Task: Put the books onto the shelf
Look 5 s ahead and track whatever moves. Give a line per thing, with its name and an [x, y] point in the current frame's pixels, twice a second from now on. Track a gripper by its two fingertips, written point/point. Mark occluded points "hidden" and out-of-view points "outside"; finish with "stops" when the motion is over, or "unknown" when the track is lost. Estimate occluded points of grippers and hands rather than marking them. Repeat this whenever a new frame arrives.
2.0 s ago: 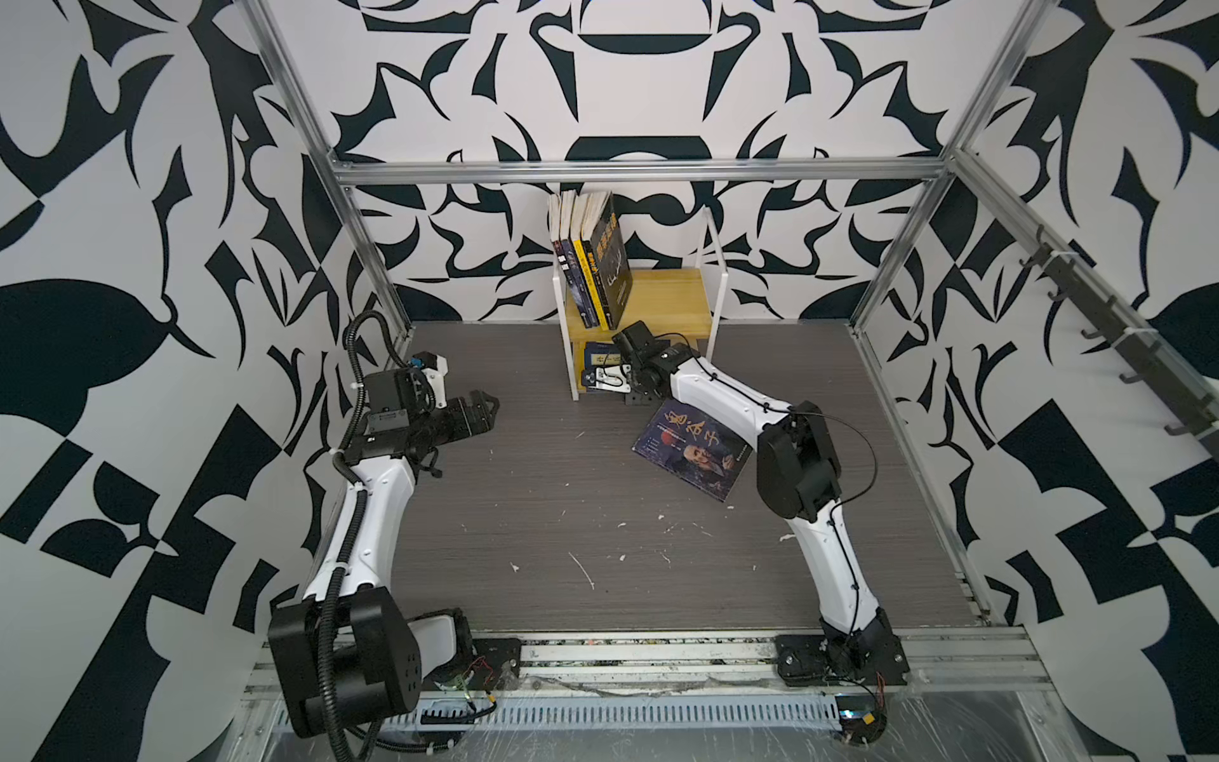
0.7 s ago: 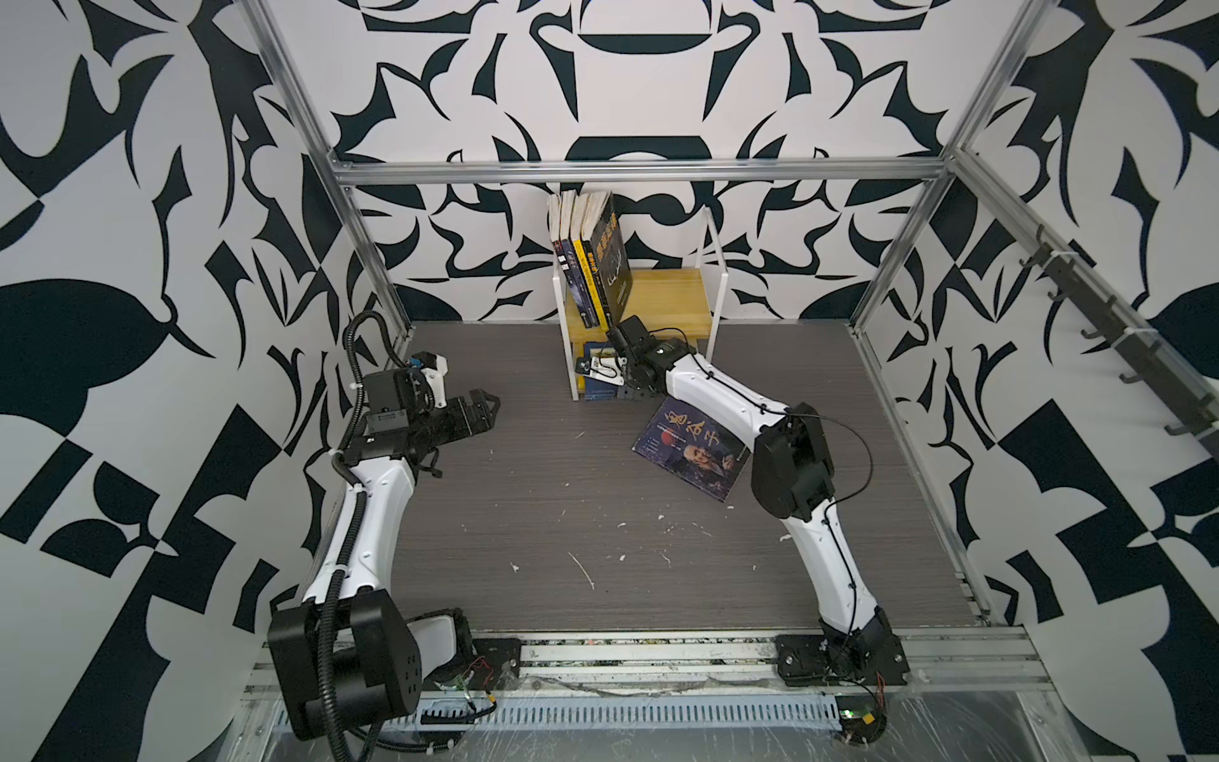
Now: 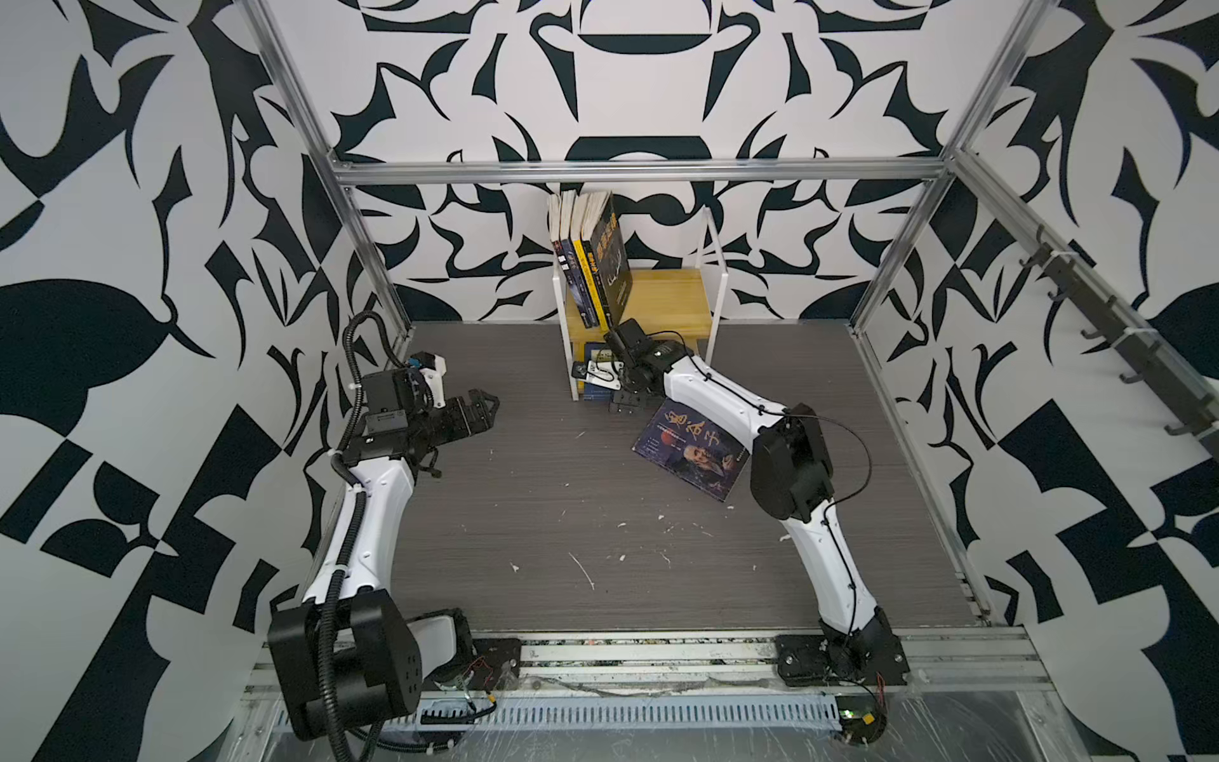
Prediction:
purple illustrated book: [693, 448] [693, 448] [693, 448] [693, 448] [693, 448] [693, 448] [693, 448] [693, 448] [693, 448] [667, 466] [643, 485]
robot's left gripper: [454, 415]/[496, 401] [454, 415]/[496, 401] [453, 415]/[496, 401] [453, 415]/[496, 401] [453, 415]/[495, 401] [453, 415]/[495, 400] [453, 415]/[495, 400] [471, 417]/[510, 408] [481, 421]/[518, 417] [490, 424]/[527, 424] [535, 451]/[570, 456]
robot's right gripper: [619, 403]/[625, 362] [624, 379]/[628, 357] [622, 399]/[628, 361] [630, 380]/[633, 359] [626, 387]/[631, 354] [625, 381]/[628, 360] [622, 378]/[625, 361] [643, 390]/[667, 361] [710, 427]/[741, 425] [671, 433]/[694, 429] [659, 453]/[687, 448]

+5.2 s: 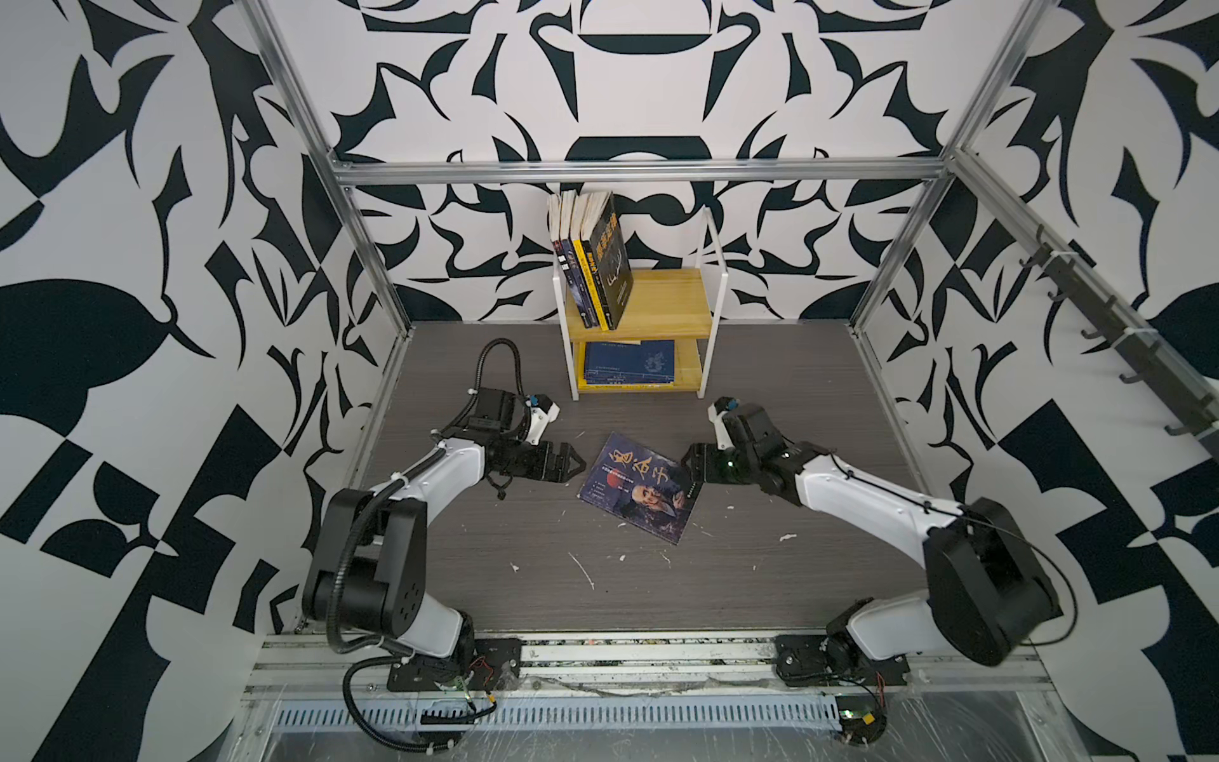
purple illustrated book: [640, 488] [640, 488] [617, 476] [621, 469] [625, 467] [627, 461] [627, 459] [608, 368] [623, 312] [637, 261] [624, 260]
robot's left gripper: [549, 463]/[584, 466] [564, 469]/[598, 463] [570, 471]/[591, 464] [582, 455]/[587, 453] [586, 454]/[590, 451] [586, 453]/[590, 450] [536, 427]/[568, 409] [470, 413]/[510, 400] stops
robot's right gripper: [682, 464]/[713, 466] [673, 501]/[697, 509] [650, 478]/[669, 485] [649, 479]/[670, 484] [669, 498]/[700, 488] [618, 507]/[641, 483] [633, 480]/[634, 479] [635, 389]/[637, 388] [666, 276]/[669, 275] [640, 282]/[642, 282] [621, 283]/[623, 283]

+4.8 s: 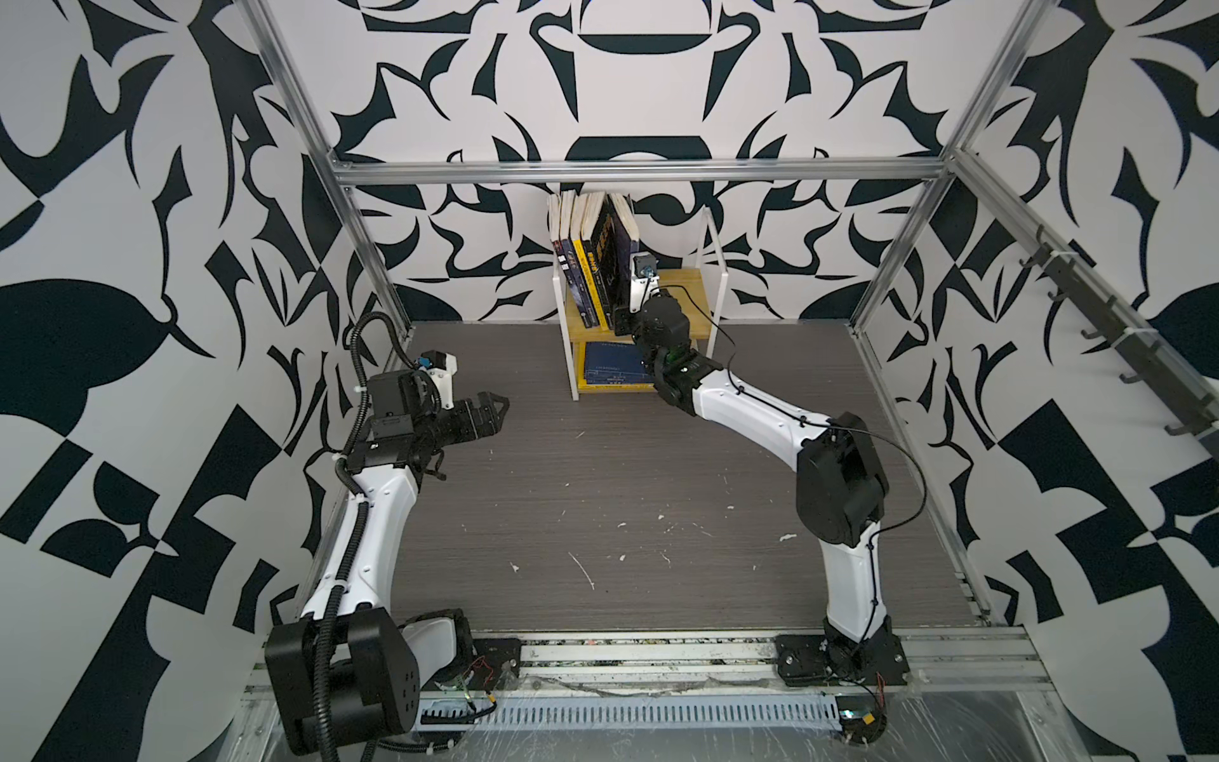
robot's left gripper: [464, 411]/[507, 402] [464, 412]/[507, 403] [462, 413]/[505, 403] [458, 413]/[501, 403] [455, 414]/[498, 403] [454, 414]/[496, 402] [446, 397]/[493, 394] [463, 431]/[507, 431] [456, 446]/[502, 444] [444, 432]/[490, 426] [441, 433]/[488, 426]
robot's right gripper: [626, 282]/[628, 282] [616, 285]/[625, 283] [614, 285]/[632, 276] [608, 297]/[624, 288] [605, 301]/[617, 293] [607, 299]/[616, 293] [655, 324]/[688, 304] [738, 413]/[785, 405] [776, 453]/[829, 452] [779, 449]/[827, 452] [778, 438]/[827, 443]

